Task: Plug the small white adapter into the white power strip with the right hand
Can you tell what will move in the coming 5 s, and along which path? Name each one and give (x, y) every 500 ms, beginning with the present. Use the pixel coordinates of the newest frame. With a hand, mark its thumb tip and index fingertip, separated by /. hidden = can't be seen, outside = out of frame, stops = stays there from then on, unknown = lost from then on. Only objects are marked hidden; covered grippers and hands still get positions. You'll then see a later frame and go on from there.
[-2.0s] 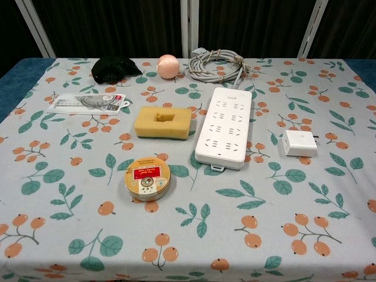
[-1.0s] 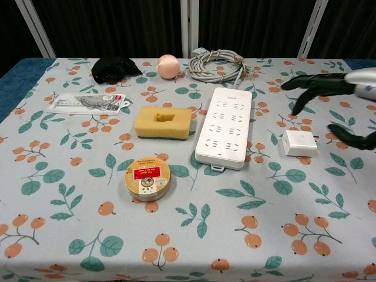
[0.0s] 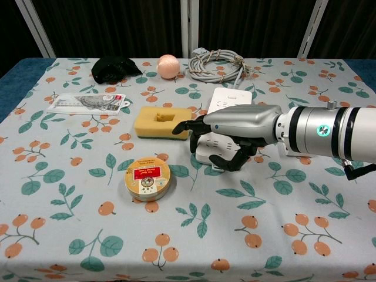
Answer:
white power strip: (224, 129) (242, 130) (246, 130) stops
small white adapter: (300, 143) (300, 143) (300, 143) (300, 143) (300, 143) (299, 142) (298, 140) (305, 134) (308, 127) (305, 117) (310, 121)
right robot hand: (210, 157)/(193, 152) (231, 155)/(216, 153) (275, 143)/(254, 108) (300, 153)/(285, 116) (305, 155)/(296, 126) (303, 155)/(296, 129) (302, 153)/(295, 129) (310, 144)/(305, 125) (315, 134)/(309, 118) (313, 115)/(302, 107) (317, 124)/(303, 112)

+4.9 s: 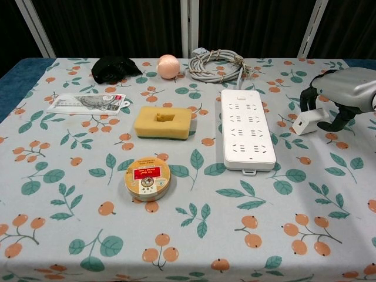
small white adapter: (310, 122) (309, 120) (308, 120) (297, 111) (289, 109) (290, 112) (302, 114) (309, 116) stops
right robot hand: (318, 124)/(304, 112) (315, 126)/(299, 110) (309, 125)/(296, 112) (297, 116)/(290, 102) (290, 111)/(287, 98) (292, 113)/(291, 99) (306, 116)/(304, 102) (316, 120)/(313, 106) (320, 117)/(310, 103) (326, 120)/(317, 102) (318, 121)/(305, 105)

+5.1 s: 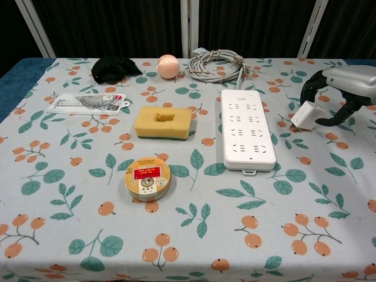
small white adapter: (308, 115) (303, 102) (291, 82) (269, 85) (254, 88) (250, 91) (247, 93) (245, 94) stops
right robot hand: (316, 121)/(302, 106) (307, 105)/(299, 90) (294, 85)/(286, 69) (271, 87)/(264, 71) (255, 90)/(248, 74) (249, 92)/(243, 77) (246, 94)/(240, 79) (244, 96)/(238, 81) stops

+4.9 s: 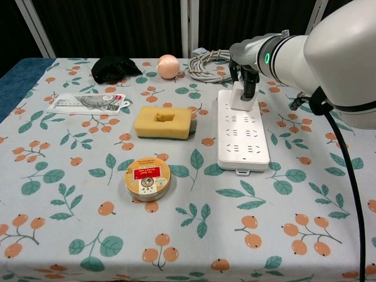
right robot hand: (242, 98)/(236, 82) (246, 95)/(236, 80) (258, 86)/(243, 65) (239, 46)/(242, 44) (224, 35)/(237, 41) (211, 48)/(223, 53) (202, 56)/(215, 61) (195, 58)/(208, 63) (196, 58)/(210, 63) (204, 42)/(218, 49) (251, 40)/(252, 45)

